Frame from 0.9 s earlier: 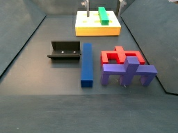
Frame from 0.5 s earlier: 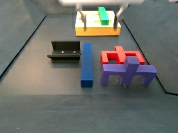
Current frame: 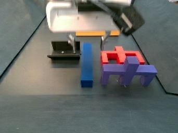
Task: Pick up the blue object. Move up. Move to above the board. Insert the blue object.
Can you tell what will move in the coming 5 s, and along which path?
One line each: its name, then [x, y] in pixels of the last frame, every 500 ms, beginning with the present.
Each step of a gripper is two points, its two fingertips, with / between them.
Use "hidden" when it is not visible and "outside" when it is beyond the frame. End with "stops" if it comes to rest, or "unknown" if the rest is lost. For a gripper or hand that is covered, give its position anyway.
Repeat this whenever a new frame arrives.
long blue bar: [87, 64] [87, 64] [87, 64] [87, 64] [87, 64] [87, 64] [86, 63] [86, 61] [85, 58] [84, 46] hidden
gripper: [75, 49]/[100, 49] [78, 61]/[101, 60] [78, 65]/[100, 65] [77, 64]/[99, 64] [76, 62]/[97, 61] [81, 61]/[91, 61] [81, 60]/[90, 60] [81, 58]/[90, 59] [80, 57]/[90, 57] [79, 34]/[90, 34] outside

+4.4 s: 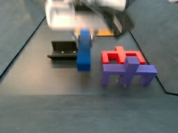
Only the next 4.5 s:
long blue bar: [84, 46] hidden hidden hidden hidden hidden [89, 1] [89, 4] [89, 10] [90, 15]
gripper: [79, 41]/[90, 41] outside outside outside outside outside outside [84, 4]/[91, 4] [85, 13]/[92, 12] [86, 14]/[92, 14]

